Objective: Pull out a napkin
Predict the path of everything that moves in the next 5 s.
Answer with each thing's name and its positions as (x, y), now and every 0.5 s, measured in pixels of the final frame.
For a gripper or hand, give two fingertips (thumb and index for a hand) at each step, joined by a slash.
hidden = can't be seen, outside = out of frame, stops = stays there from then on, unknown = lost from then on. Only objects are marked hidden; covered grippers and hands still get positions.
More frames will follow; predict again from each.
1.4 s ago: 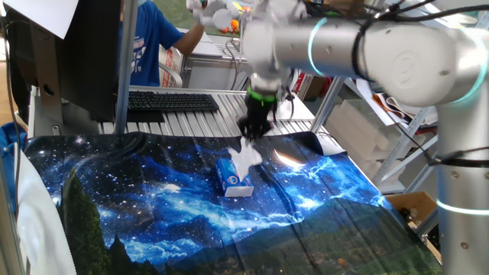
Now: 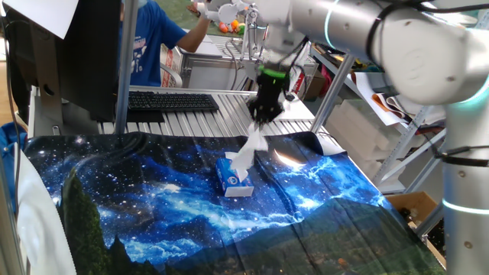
white paper napkin: (249, 150) (248, 151) (243, 160) (243, 172) stops
black robot gripper: (255, 129)/(258, 130) (256, 131)/(259, 132) (251, 141)/(254, 141) (249, 154)/(252, 155) stops

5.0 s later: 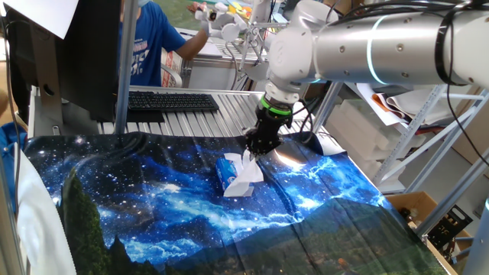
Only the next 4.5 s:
white paper napkin: (245, 174) (246, 174) (246, 173) (240, 177) (231, 183) (219, 196) (207, 209) (202, 214) stops
black robot gripper: (251, 156)/(254, 157) (251, 156)/(254, 157) (250, 156)/(253, 157) (244, 159)/(248, 160) (235, 164)/(239, 166) (228, 169)/(241, 171) (221, 173)/(244, 177) (218, 175)/(245, 180) stops
human hand: (206, 11)/(198, 10) (207, 12)/(199, 11) (208, 13)/(201, 11) (205, 13)/(197, 11) (199, 12)/(191, 11) (197, 14)/(189, 13) stops

